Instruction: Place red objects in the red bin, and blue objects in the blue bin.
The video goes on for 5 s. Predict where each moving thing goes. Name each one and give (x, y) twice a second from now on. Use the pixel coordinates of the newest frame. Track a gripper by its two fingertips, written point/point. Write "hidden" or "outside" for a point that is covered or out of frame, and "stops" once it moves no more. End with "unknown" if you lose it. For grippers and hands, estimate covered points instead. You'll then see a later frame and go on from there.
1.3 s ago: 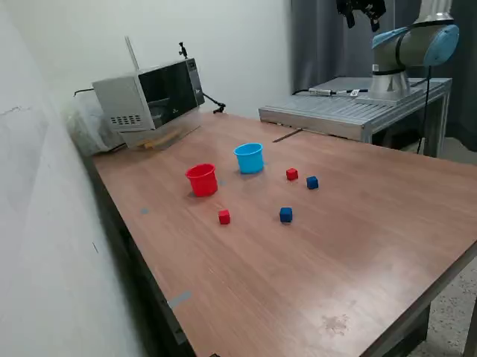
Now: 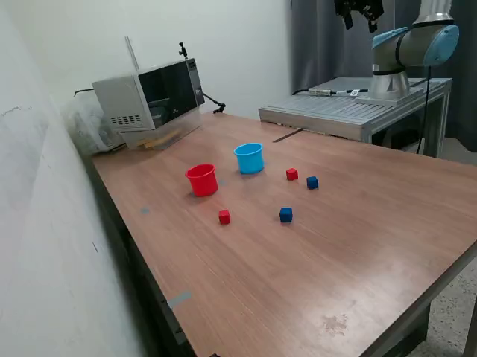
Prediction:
red cube: (291, 174) (291, 174) (291, 174) (291, 174) (291, 174) (291, 174) (291, 174) (291, 174) (291, 174) (285, 169) (255, 141)
gripper: (351, 29)/(373, 32) (324, 46)/(344, 49) (297, 76)/(315, 78) (282, 117)/(298, 122) (279, 143)/(294, 150) (290, 156)/(307, 163) (292, 164)/(309, 172) (289, 166)/(305, 175) (297, 174)/(297, 174) (288, 169)/(288, 169) (258, 141)/(258, 141)

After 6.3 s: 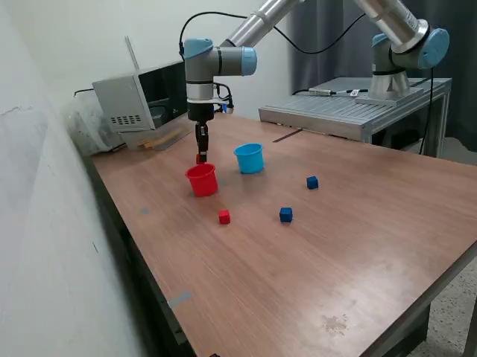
red cube: (224, 217) (224, 217) (224, 217) (224, 217) (224, 217) (224, 217) (225, 218) (226, 219) (222, 189) (205, 155) (197, 152)
gripper: (203, 160)/(203, 160) (201, 150)/(204, 160) (210, 139)/(214, 148) (211, 156)/(212, 167) (218, 194)/(219, 209) (223, 205)/(225, 221) (223, 206)/(225, 223) (227, 220)/(227, 220) (223, 189)/(223, 189) (205, 155)/(205, 155) (198, 156)/(198, 156)

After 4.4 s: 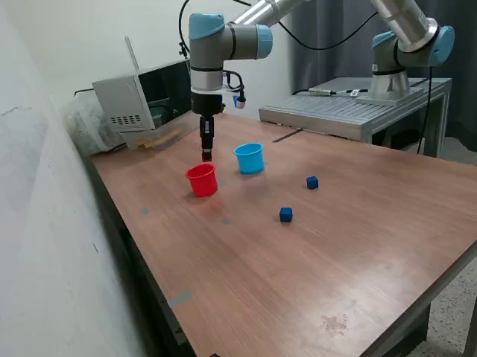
red cube: (206, 155) (197, 152) hidden hidden hidden hidden hidden hidden hidden hidden hidden
blue cube: (286, 214) (286, 214) (286, 214) (286, 214) (286, 214) (286, 214) (286, 214) (286, 214) (287, 215) (278, 205) (254, 168)
gripper: (208, 158)/(208, 158) (198, 153)/(198, 153) (197, 162)/(197, 162) (206, 148)/(209, 161) (233, 156)/(256, 162) (261, 187)/(293, 190) (273, 206)/(307, 208) (273, 210)/(306, 213) (290, 215)/(290, 215) (285, 210)/(285, 210) (256, 167)/(256, 167)

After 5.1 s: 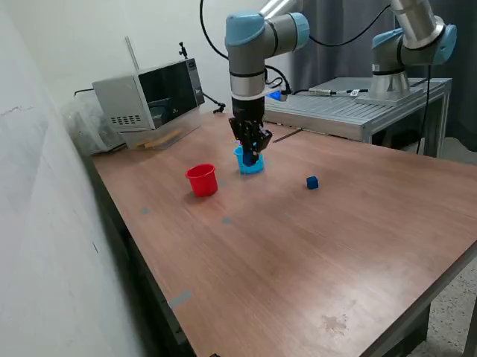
blue cube: (249, 159) (241, 138) (242, 132) (246, 133) hidden hidden hidden hidden hidden hidden hidden
blue cube: (312, 182) (312, 182) (312, 182) (312, 182) (312, 182) (312, 182) (312, 182) (312, 182) (312, 182) (312, 183) (301, 175)
gripper: (252, 159)/(252, 159) (240, 135)/(240, 135) (245, 132)/(245, 132) (247, 132)/(247, 132) (252, 130)/(266, 141) (285, 142)/(305, 148) (295, 151)/(308, 160) (301, 164)/(312, 177) (305, 172)/(316, 186) (314, 180)/(319, 186) (307, 180)/(307, 180)

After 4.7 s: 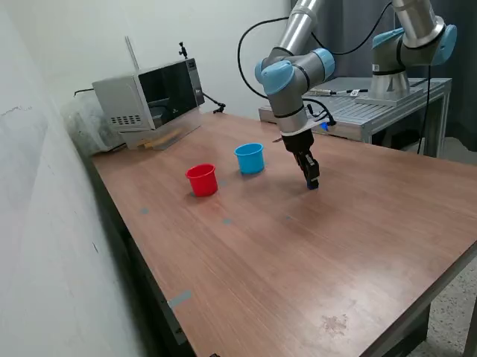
blue cube: (312, 183) (293, 170) (262, 142) (254, 148) hidden hidden hidden hidden hidden hidden hidden
gripper: (314, 184)/(314, 184) (295, 170)/(295, 170) (263, 143)/(263, 143) (248, 136)/(248, 136) (248, 139)/(248, 139) (260, 129)/(267, 140) (292, 102)/(309, 108) (318, 62)/(338, 64) (340, 45)/(362, 46) (355, 32)/(378, 32) (358, 29)/(381, 30)

